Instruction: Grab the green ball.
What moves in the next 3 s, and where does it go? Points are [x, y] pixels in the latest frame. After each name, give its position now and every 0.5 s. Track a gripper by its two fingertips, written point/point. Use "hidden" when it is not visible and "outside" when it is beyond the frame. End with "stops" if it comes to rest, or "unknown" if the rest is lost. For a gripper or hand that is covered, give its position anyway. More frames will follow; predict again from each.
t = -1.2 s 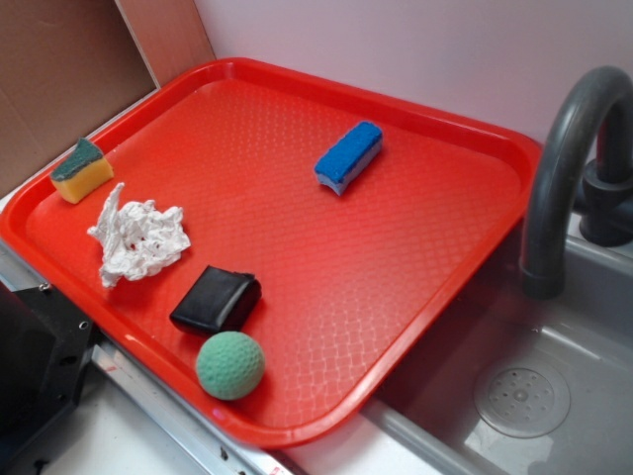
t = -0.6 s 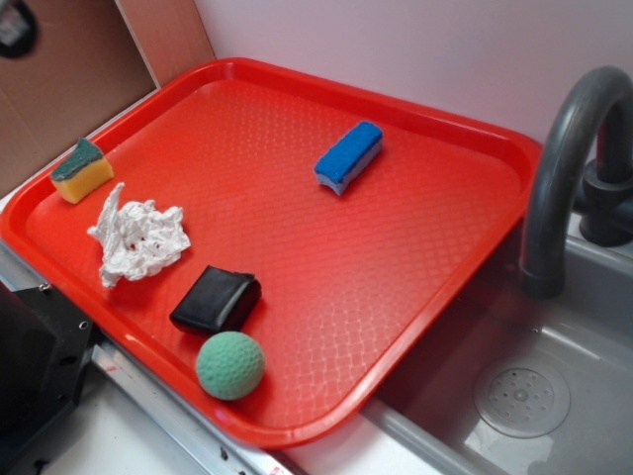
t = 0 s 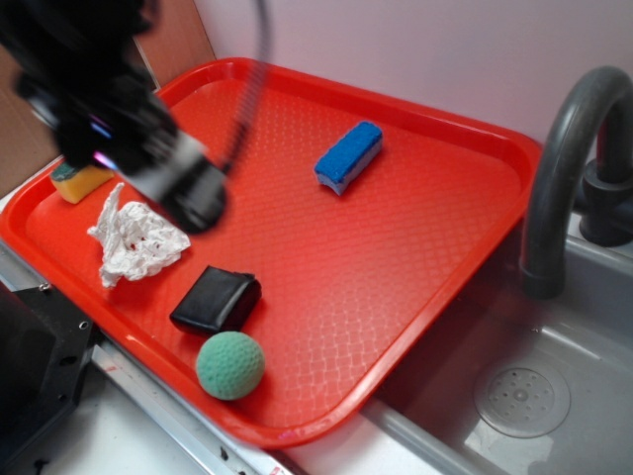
green ball: [230, 365] [230, 365] [230, 365] [230, 365] [230, 365] [225, 337] [184, 228]
robot's right gripper: [110, 159]/[174, 206] [151, 280]/[235, 321] [187, 336]/[268, 379] [193, 362]/[271, 405] [205, 378]/[271, 417] [221, 390]/[262, 415] [190, 234]/[220, 253]

